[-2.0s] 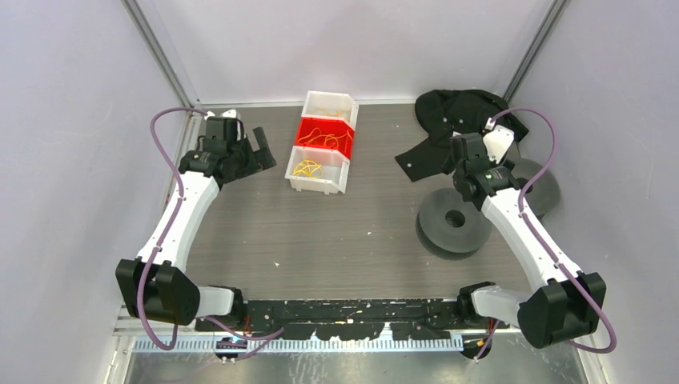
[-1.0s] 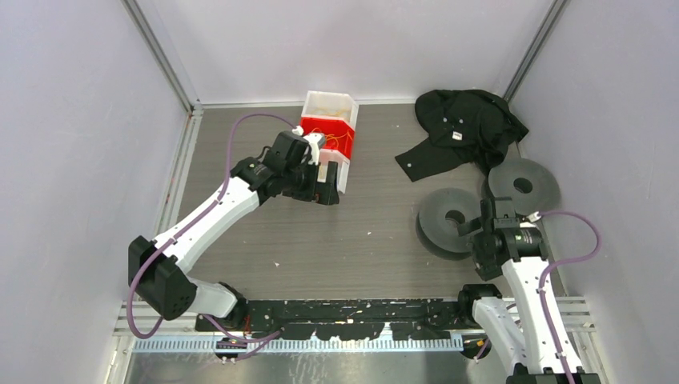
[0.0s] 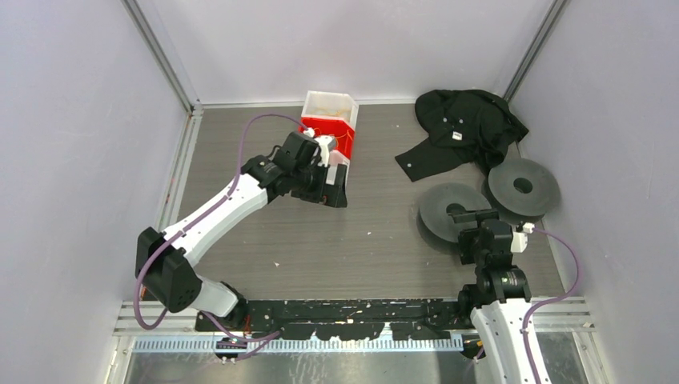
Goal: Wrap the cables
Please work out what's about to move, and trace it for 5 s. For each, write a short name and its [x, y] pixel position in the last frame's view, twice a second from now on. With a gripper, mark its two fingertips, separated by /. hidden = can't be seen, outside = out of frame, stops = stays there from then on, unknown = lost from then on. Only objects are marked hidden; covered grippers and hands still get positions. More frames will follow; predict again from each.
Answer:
dark grey spool: [453, 217] [460, 205] [434, 149] [396, 153] [396, 152] [389, 152] [390, 158] stops
robot's left gripper: [317, 198]/[346, 204] [322, 199]/[350, 206] [306, 179]/[337, 187] [261, 174]/[292, 166] [268, 183]/[297, 174] [270, 185]/[299, 175] [270, 186]/[299, 176] [271, 186]/[300, 177] [272, 187]/[300, 178] [297, 172]/[324, 174] [308, 169]/[321, 171]
robot's right gripper: [452, 212]/[457, 239] [462, 214]/[462, 214] [433, 148]/[433, 148] [387, 158]/[387, 158] [394, 161]/[394, 161] [387, 153]/[387, 153] [380, 159]/[393, 156] [379, 157]/[398, 152] [390, 142]/[412, 139] [418, 137]/[443, 139] [426, 145]/[452, 148]

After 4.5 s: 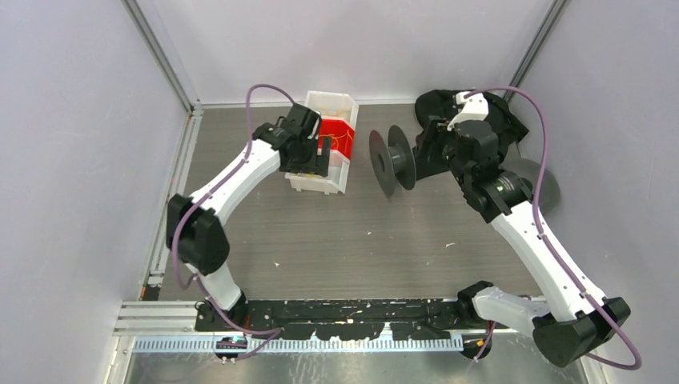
dark grey spool: [392, 160] [393, 161] [393, 163] [394, 165] [396, 168] [397, 169] [397, 170] [398, 171] [399, 174] stops
yellow cable: [307, 169] [307, 168] [310, 162] [311, 132] [300, 145] [310, 151] [375, 169] [494, 215] [415, 213] stops
robot's left gripper: [297, 172]/[324, 174] [308, 169]/[321, 171] [315, 153]/[316, 153] [293, 90]/[294, 90] [283, 101]/[284, 102] [290, 108]/[291, 109] [251, 118]/[285, 133] [262, 123]/[297, 138] [326, 160]/[354, 167] [372, 166]/[393, 184] [403, 174]/[420, 191]
robot's right gripper: [418, 138]/[444, 139] [426, 145]/[452, 148] [411, 160]/[438, 162] [399, 143]/[426, 144] [344, 147]/[365, 144] [314, 158]/[322, 160] [396, 117]/[396, 117] [496, 132]/[496, 132] [463, 175]/[464, 175] [449, 157]/[449, 157] [434, 161]/[434, 161]

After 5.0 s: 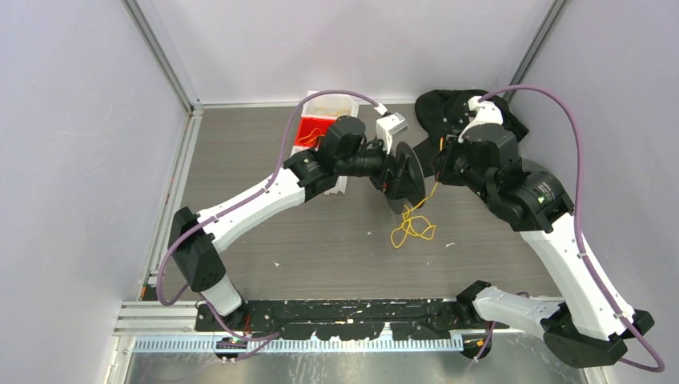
dark grey spool: [401, 177] [402, 178] [402, 179] [402, 180] [402, 180] [397, 175] [379, 156] [368, 143] stops
yellow cable: [417, 217] [415, 217] [411, 218] [388, 221] [336, 224] [318, 213] [319, 211] [318, 210] [319, 211] [323, 212] [326, 200]
robot's left gripper: [406, 175]/[422, 192] [420, 192]/[429, 207] [431, 193]/[432, 195] [390, 188]/[391, 189] [341, 164]/[342, 164] [334, 164]/[335, 164] [330, 164]/[331, 164] [328, 164]/[329, 165] [331, 166]/[332, 166] [335, 162]/[335, 162] [331, 137]/[332, 137]
robot's right gripper: [434, 161]/[434, 161] [426, 162]/[426, 163] [423, 163]/[424, 163] [446, 148]/[477, 160] [421, 186]/[448, 193] [416, 178]/[417, 178] [388, 159]/[389, 159] [368, 145]/[381, 149] [362, 140]/[383, 148] [374, 128]/[398, 137] [338, 230]/[356, 222]

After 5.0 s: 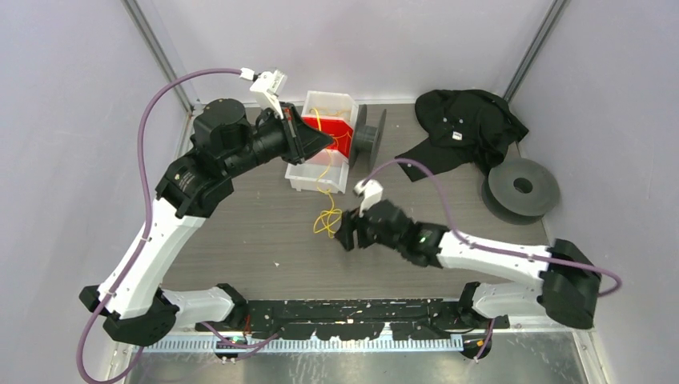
yellow cable: [326, 198] [325, 198] [323, 198] [318, 198] [320, 205] [304, 193] [307, 201] [306, 197] [312, 159] [314, 183] [319, 183]
robot's left gripper: [331, 137]/[332, 137] [332, 142]/[333, 142] [333, 143]/[334, 143] [330, 143]/[331, 143] [320, 139]/[321, 139] [311, 134]/[312, 134] [313, 137]/[314, 137] [313, 137]/[314, 137] [281, 114]/[282, 115] [183, 84]/[185, 83] [201, 72]/[202, 71]
robot's right gripper: [337, 234]/[354, 225] [330, 228]/[345, 215] [320, 226]/[334, 210] [331, 211]/[331, 211] [331, 212]/[341, 203] [326, 219]/[337, 207] [315, 222]/[326, 207] [305, 214]/[307, 211] [352, 203]/[353, 203] [426, 199]/[426, 199] [434, 208]/[450, 210]

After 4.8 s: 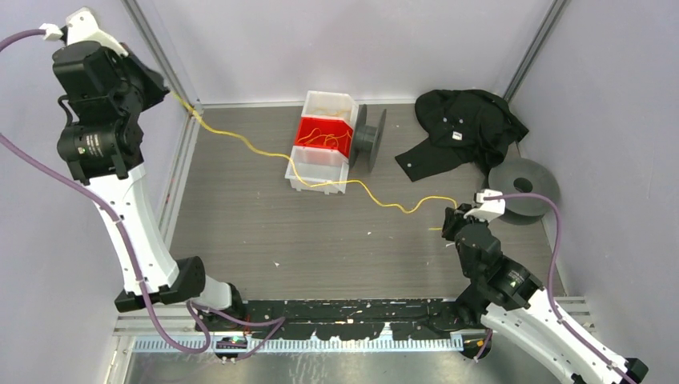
dark grey spool: [367, 139] [367, 139] [367, 139] [367, 139] [367, 139] [367, 139] [367, 139] [367, 142] [365, 154] [363, 165] [364, 178]
yellow cable: [316, 178] [326, 193] [341, 192] [347, 190] [345, 190] [347, 188] [358, 187] [401, 191] [402, 197] stops
robot's left gripper: [161, 75]/[162, 74] [320, 128]/[321, 128] [366, 151]/[366, 151] [372, 143]/[372, 143] [372, 140]/[373, 140] [371, 138]/[372, 138] [364, 137]/[372, 136] [340, 123]/[361, 122] [350, 136]/[359, 139] [350, 146]/[351, 146] [346, 169]/[347, 170]
robot's right gripper: [446, 209]/[449, 210] [437, 199]/[462, 201] [387, 179]/[406, 175] [357, 181]/[372, 171] [359, 159]/[360, 159] [361, 159]/[376, 152] [375, 151]/[375, 151] [445, 166]/[445, 166] [458, 180]/[458, 180] [421, 181]/[422, 181] [392, 162]/[392, 162]

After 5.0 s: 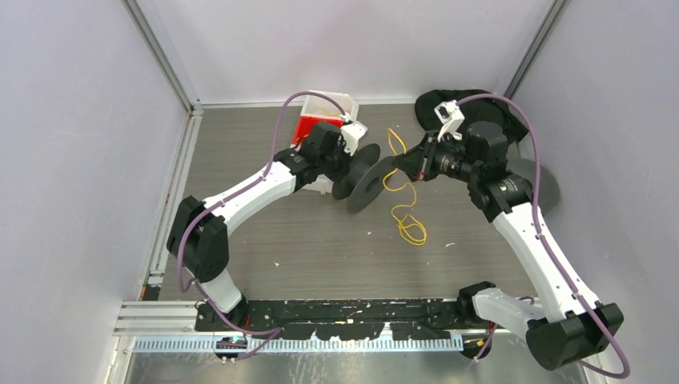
dark grey spool: [364, 178] [363, 178] [362, 177] [362, 176] [362, 174] [364, 173] [367, 171] [371, 168] [374, 172] [363, 178] [344, 165]
yellow cable: [404, 202] [397, 200] [395, 202] [392, 202] [392, 203] [392, 203] [392, 204] [392, 203] [393, 202] [398, 195] [390, 194]
robot's left gripper: [346, 169]/[347, 170] [344, 166]/[352, 172] [340, 168]/[355, 177] [336, 162]/[354, 169] [342, 161]/[359, 166] [347, 160]/[362, 164] [352, 161]/[364, 166] [357, 158]/[363, 161] [359, 159]/[360, 160] [347, 162]/[348, 163] [326, 152]/[327, 152]
robot's right gripper: [393, 163]/[393, 163] [378, 159]/[379, 159] [373, 165]/[373, 165] [366, 166]/[366, 166] [363, 168]/[363, 168] [363, 172]/[363, 172] [364, 173]/[364, 173] [368, 169]/[368, 169] [373, 170]/[373, 170] [396, 162]/[396, 162] [395, 177]/[404, 178]

